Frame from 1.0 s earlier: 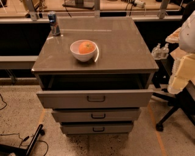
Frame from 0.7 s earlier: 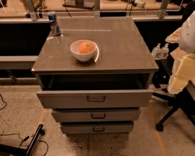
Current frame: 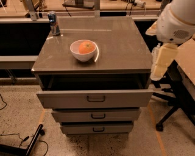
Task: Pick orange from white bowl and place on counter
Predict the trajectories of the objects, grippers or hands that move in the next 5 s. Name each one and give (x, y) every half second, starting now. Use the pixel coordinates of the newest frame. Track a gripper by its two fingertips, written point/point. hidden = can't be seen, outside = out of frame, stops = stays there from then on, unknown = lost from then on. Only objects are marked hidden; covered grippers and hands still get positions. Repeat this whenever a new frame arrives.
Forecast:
robot gripper: (155, 78)/(147, 33) (124, 62)/(112, 24) (98, 55)/(85, 22) (91, 56)/(78, 24) (89, 54)/(78, 28) (89, 51)/(83, 33) (90, 49)/(84, 34) (87, 48)/(81, 32) (84, 48)/(78, 33) (85, 51)/(80, 36) (86, 53)/(82, 40)

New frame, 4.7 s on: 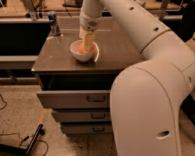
orange: (87, 49) (87, 48) (87, 47) (87, 44) (87, 35) (99, 35) (112, 35) (119, 45) (120, 54) (123, 51) (121, 50)
robot gripper: (86, 52)/(81, 38) (86, 54)/(82, 41) (86, 54)/(83, 43) (87, 50)/(83, 40) (87, 42)/(83, 31) (98, 43)/(95, 31) (110, 43)/(107, 30) (117, 54)/(114, 40) (119, 60)/(116, 48) (121, 60)/(119, 47) (119, 58)/(117, 46)

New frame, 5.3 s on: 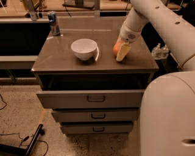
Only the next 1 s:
robot gripper: (119, 60)/(116, 44) (121, 64)/(118, 38) (126, 63)/(122, 35)

